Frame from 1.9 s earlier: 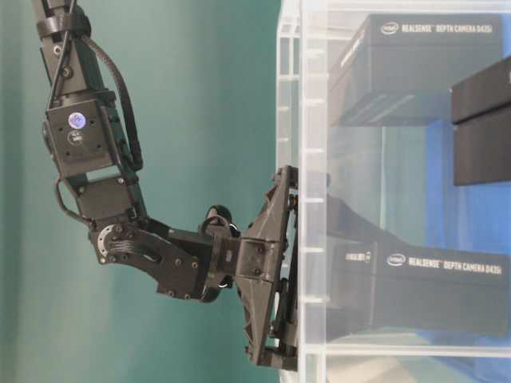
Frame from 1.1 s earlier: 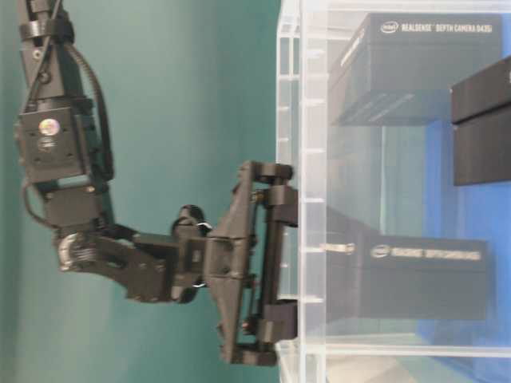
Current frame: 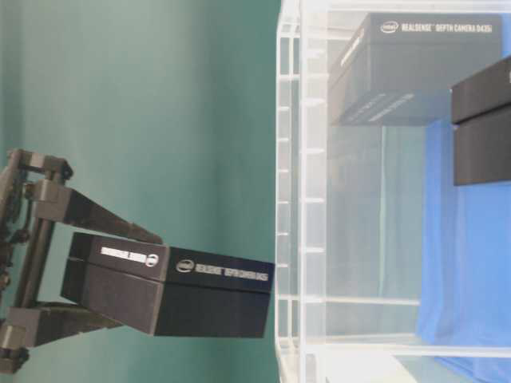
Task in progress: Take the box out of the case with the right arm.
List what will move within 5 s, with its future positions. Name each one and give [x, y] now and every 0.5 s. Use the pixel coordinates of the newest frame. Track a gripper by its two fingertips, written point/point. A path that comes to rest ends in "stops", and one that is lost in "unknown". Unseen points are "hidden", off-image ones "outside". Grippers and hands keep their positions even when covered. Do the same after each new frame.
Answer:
black RealSense camera box: [166, 286] [162, 284] [162, 283] [162, 282] [163, 282] [163, 282] [162, 283] [152, 299] [132, 325] [124, 338] [160, 343]
robot's right gripper: [133, 313]/[148, 242] [127, 312]/[142, 240] [126, 312]/[142, 240] [126, 311]/[141, 239] [126, 311]/[142, 239] [126, 311]/[141, 239] [125, 311]/[141, 240] [111, 329]/[130, 250] [70, 352]/[94, 245] [25, 374]/[60, 238] [26, 375]/[61, 239]

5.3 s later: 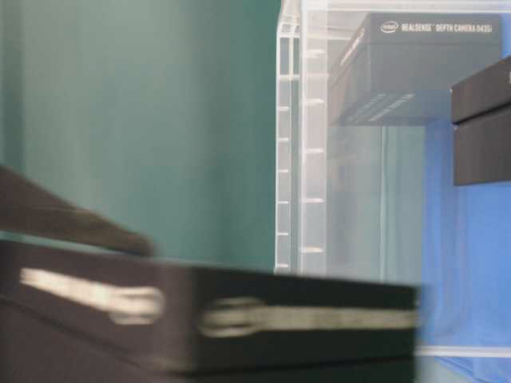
black RealSense camera box: [192, 347] [395, 345] [475, 335] [486, 326] [489, 324] [493, 321] stops
robot's right gripper: outside/[132, 249] outside/[360, 269] outside outside outside outside outside/[447, 232] [314, 371]/[333, 208] [282, 282]/[287, 119] [243, 5]/outside outside

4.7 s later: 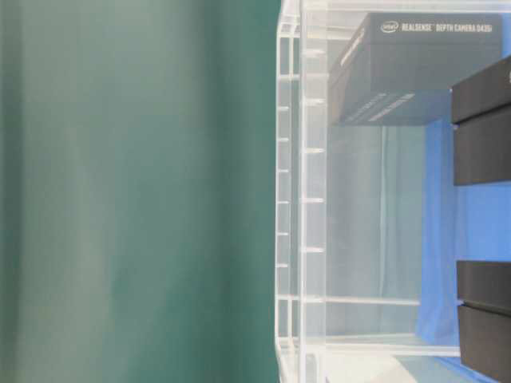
robot's right gripper: outside outside outside outside outside outside outside [227, 38]/outside [234, 125]/[245, 38] stops

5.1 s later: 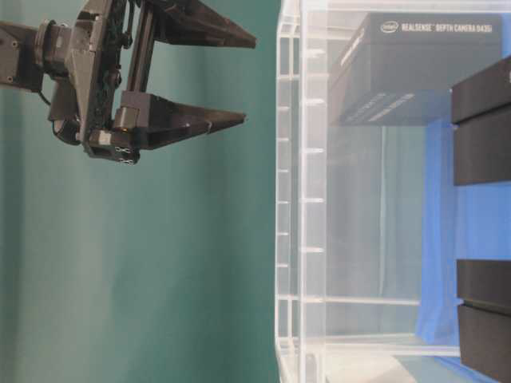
black RealSense camera box: [414, 70] [414, 70] [414, 70] [414, 71] [415, 71] [415, 72] [411, 74] [387, 74] [244, 67] [177, 61] [168, 60]
robot's right gripper: [235, 126]/[246, 38] [234, 126]/[245, 38] [240, 122]/[250, 34] [316, 121]/[323, 32] [363, 134]/[370, 45] [368, 117]/[371, 52] [367, 116]/[370, 51] [332, 119]/[334, 54] [195, 109]/[198, 45] [138, 103]/[141, 37] [137, 102]/[141, 36]

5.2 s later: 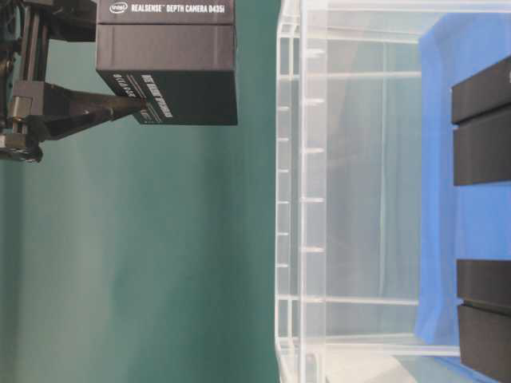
black RealSense camera box: [168, 60] [168, 60] [168, 60] [157, 41] [144, 17] [175, 0] [255, 0] hidden hidden [486, 0] [499, 0]
robot's right gripper: [137, 102]/[141, 37] [137, 102]/[141, 37] [138, 102]/[141, 37] [131, 103]/[136, 33] [94, 46]/outside outside outside outside outside outside outside

